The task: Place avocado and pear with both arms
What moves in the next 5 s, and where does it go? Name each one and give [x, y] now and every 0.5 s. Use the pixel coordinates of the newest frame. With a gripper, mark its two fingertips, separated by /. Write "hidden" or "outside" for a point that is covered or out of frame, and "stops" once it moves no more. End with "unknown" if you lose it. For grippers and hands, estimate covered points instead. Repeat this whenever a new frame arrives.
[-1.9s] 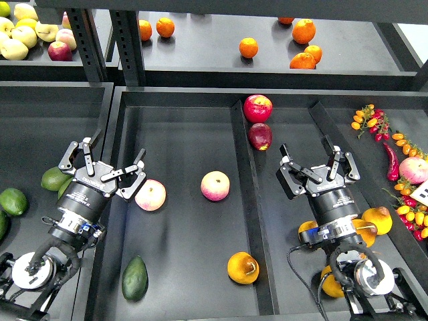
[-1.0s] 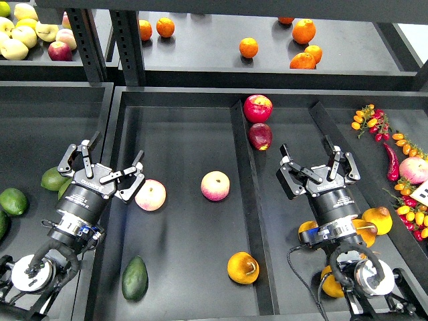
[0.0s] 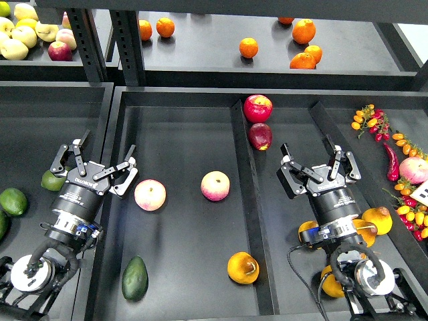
robot's left gripper: [101, 134]/[141, 150] [101, 134]/[140, 150] [101, 134]/[140, 150] [101, 134]/[140, 150] [100, 132]/[140, 148] [99, 134]/[139, 149] [106, 134]/[145, 151] [176, 126]/[203, 161] [198, 164]/[200, 206] [193, 214]/[168, 243] [178, 246]/[141, 258]
robot's right gripper: [322, 142]/[285, 148] [322, 142]/[286, 148] [322, 142]/[286, 148] [322, 142]/[286, 148] [327, 138]/[289, 144] [327, 139]/[289, 144] [326, 141]/[289, 146] [344, 141]/[307, 143] [358, 141]/[320, 141] [360, 142]/[322, 141] [384, 138]/[348, 132]

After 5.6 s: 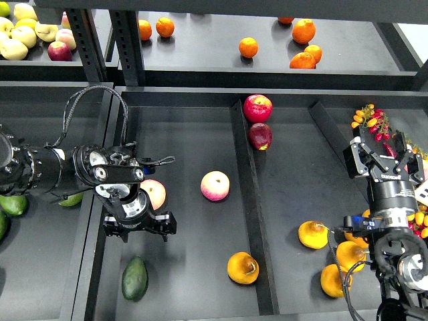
dark green avocado: [135, 278] [135, 278] [135, 278] [135, 278] [139, 276] [145, 265] [140, 205] [75, 200] [57, 223] [53, 229] [41, 250]
robot's left gripper: [156, 236]/[119, 236] [145, 248]/[108, 249] [141, 267]/[104, 269] [137, 275]/[102, 278] [135, 281]/[117, 284] [143, 265]/[131, 267] [134, 193]/[122, 197] [77, 194]/[64, 198] [49, 226]/[36, 232] [37, 240]/[23, 246] [37, 248]/[20, 255]
robot's right gripper: [393, 139]/[357, 132] [392, 140]/[356, 132] [391, 140]/[356, 132] [390, 139]/[354, 132] [389, 141]/[353, 134] [388, 142]/[352, 134] [387, 136]/[351, 129] [375, 91]/[338, 86] [354, 90]/[316, 88] stops

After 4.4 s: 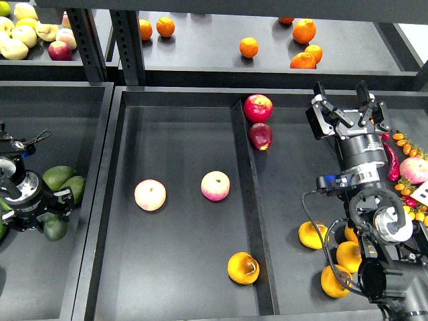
dark green avocado: [54, 226] [42, 247] [38, 257] [37, 257] [37, 254] stops
robot's left gripper: [36, 239]/[22, 245] [37, 247]/[21, 254] [42, 252]/[16, 262] [48, 242]/[11, 257] [55, 194]/[22, 217] [73, 155]/[62, 190] [72, 121]/[86, 157] [88, 131]/[118, 157] [61, 153]/[97, 167] [61, 141]/[99, 156] [62, 145]/[100, 161]
robot's right gripper: [354, 89]/[316, 88] [354, 89]/[317, 88] [351, 89]/[313, 89] [347, 90]/[309, 91] [334, 93]/[297, 96] [296, 119]/[260, 128] [290, 146]/[260, 169] [293, 166]/[279, 203] [292, 181]/[287, 219] [270, 212]/[273, 249] [258, 226]/[263, 263]

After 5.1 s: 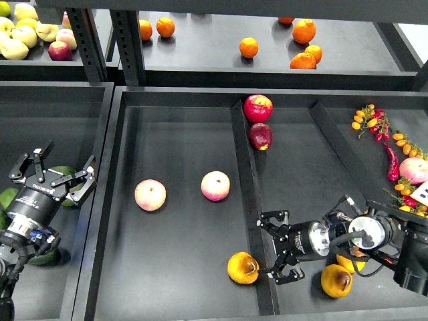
robot's left gripper: [63, 145]/[100, 161] [65, 145]/[102, 161] [64, 146]/[102, 162] [66, 147]/[103, 164] [66, 147]/[103, 164] [66, 147]/[103, 164] [66, 149]/[103, 165] [68, 150]/[105, 166] stops
robot's right gripper: [257, 229]/[263, 267] [250, 246]/[258, 283] [255, 255]/[262, 287] [252, 256]/[256, 280] [251, 266]/[253, 281] [251, 268]/[254, 281] [256, 260]/[261, 288] [260, 261]/[266, 292] [262, 251]/[268, 287] [247, 243]/[251, 280] [248, 249]/[252, 285]

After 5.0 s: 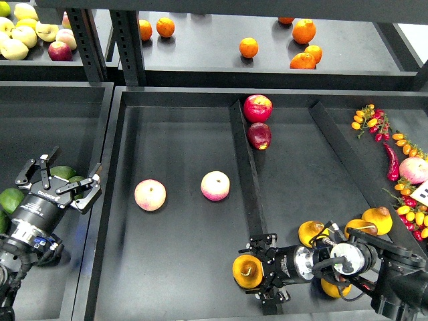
yellow pear: [247, 272] [246, 271] [245, 267] [240, 241] [280, 232] [294, 267] [312, 276] stops
robot's left gripper: [69, 152]/[106, 168] [69, 152]/[106, 168] [69, 152]/[106, 168] [71, 152]/[108, 170] [72, 153]/[109, 171] [72, 155]/[108, 173] [73, 155]/[109, 173] [73, 156]/[109, 173] [75, 159]/[111, 176] [72, 171]/[108, 188] [72, 195]/[107, 211]
robot's right gripper: [247, 249]/[251, 285] [249, 255]/[252, 278] [247, 256]/[249, 273] [245, 228]/[244, 244] [290, 229]/[288, 246] [300, 257]/[300, 275] [318, 258]/[319, 288] [308, 232]/[305, 264] [282, 145]/[261, 172] [292, 130]/[260, 145] [300, 169]/[269, 183]

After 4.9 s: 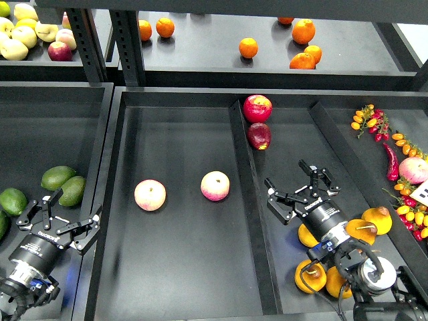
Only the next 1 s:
robot's left gripper: [70, 191]/[105, 208] [80, 154]/[116, 167] [92, 95]/[131, 112]
robot's right gripper: [302, 164]/[271, 178] [282, 153]/[251, 171] [300, 96]/[264, 112]

